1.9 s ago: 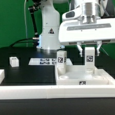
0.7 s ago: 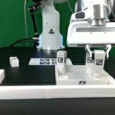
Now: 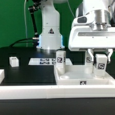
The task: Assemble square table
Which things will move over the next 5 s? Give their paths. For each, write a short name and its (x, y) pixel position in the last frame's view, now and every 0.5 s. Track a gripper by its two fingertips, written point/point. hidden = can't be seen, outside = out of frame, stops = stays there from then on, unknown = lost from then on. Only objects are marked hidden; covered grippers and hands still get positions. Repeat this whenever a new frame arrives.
white table leg: (100, 66) (100, 66) (100, 66) (100, 66) (99, 65) (99, 65) (99, 65) (100, 66) (98, 66) (97, 66) (97, 66)
gripper: (97, 63)/(106, 63) (96, 63)/(105, 63) (91, 64)/(110, 64) (92, 59)/(112, 59) (91, 58)/(111, 57) (89, 59)/(109, 58) (92, 59)/(112, 58) (96, 59)/(105, 58) (95, 59)/(104, 59) (94, 59)/(102, 60) (96, 59)/(102, 60)

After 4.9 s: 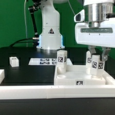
white table leg: (98, 66) (97, 66) (97, 66) (97, 66) (97, 66) (97, 66) (96, 67) (94, 67) (93, 67) (92, 67) (92, 68)
white square tabletop: (78, 76) (78, 76) (78, 76) (78, 76) (78, 76) (78, 76) (77, 76) (76, 76) (76, 76) stops
gripper: (96, 59)/(103, 60) (97, 59)/(102, 60) (94, 59)/(108, 61) (90, 59)/(109, 61) (87, 61)/(108, 62) (91, 61)/(104, 61) (93, 61)/(102, 61) (89, 61)/(98, 62) (88, 61)/(95, 62) (89, 61)/(95, 63) (89, 62)/(91, 63)

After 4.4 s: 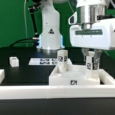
white table leg: (92, 67) (92, 68) (92, 68) (92, 68) (92, 68) (92, 68) (92, 68) (92, 68) (92, 68) (94, 68) (98, 68)
white square tabletop: (75, 76) (75, 76) (75, 76) (75, 76) (75, 76) (75, 76) (75, 76) (75, 76) (75, 77) (77, 77) (80, 77)
gripper: (89, 61)/(95, 62) (89, 62)/(92, 63) (90, 62)/(90, 63) (91, 62)/(99, 64) (89, 63)/(105, 64) (86, 63)/(107, 63) (83, 63)/(104, 63) (88, 63)/(98, 63) (88, 63)/(98, 63) (89, 63)/(96, 63) (95, 62)/(99, 64)

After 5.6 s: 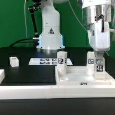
white table leg: (99, 69) (101, 69) (101, 69) (101, 69) (101, 69) (100, 69) (100, 69) (101, 69) (101, 69) stops
gripper: (98, 62)/(100, 64) (95, 61)/(104, 65) (94, 61)/(112, 63) (90, 62)/(111, 63) (90, 63)/(112, 64) (96, 64)/(105, 64) (95, 64)/(105, 65) (98, 64)/(105, 65) (100, 64)/(103, 65) (102, 64)/(102, 66) (99, 63)/(104, 67)

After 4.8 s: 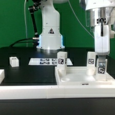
gripper: (102, 63)/(103, 66) (96, 63)/(107, 67) (93, 63)/(110, 66) (91, 63)/(112, 65) (92, 64)/(111, 65) (96, 64)/(106, 65) (97, 64)/(105, 65) (101, 64)/(105, 66) (102, 64)/(102, 66) (102, 64)/(101, 66) (98, 63)/(105, 67)

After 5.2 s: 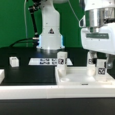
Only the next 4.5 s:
gripper: (97, 64)/(108, 67) (93, 64)/(110, 67) (92, 65)/(113, 66) (93, 65)/(112, 65) (97, 65)/(107, 65) (97, 65)/(105, 66) (98, 65)/(103, 66) (101, 65)/(103, 66) (99, 64)/(105, 68) (95, 64)/(110, 68)

